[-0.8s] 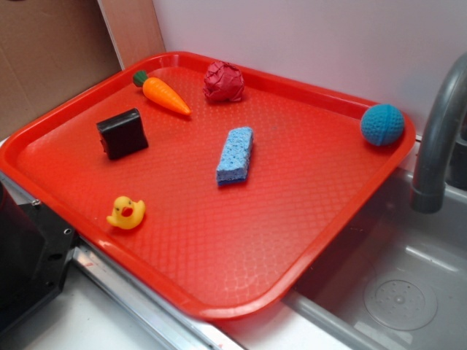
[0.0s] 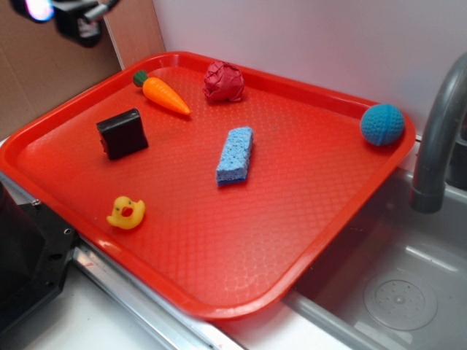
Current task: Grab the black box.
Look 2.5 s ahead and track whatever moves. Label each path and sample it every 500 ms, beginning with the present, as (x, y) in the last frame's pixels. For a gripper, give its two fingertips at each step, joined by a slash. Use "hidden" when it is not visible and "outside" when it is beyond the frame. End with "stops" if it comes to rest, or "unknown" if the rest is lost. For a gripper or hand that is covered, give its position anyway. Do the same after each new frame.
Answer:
black box: (122, 134) (122, 134) (122, 134) (111, 110) (90, 69) (74, 36)
robot's right gripper: (49, 19)/(90, 37) (109, 93)/(135, 118) (113, 126)/(134, 149) (114, 132)/(128, 145) (91, 97)/(106, 112) (62, 31)/(80, 42)

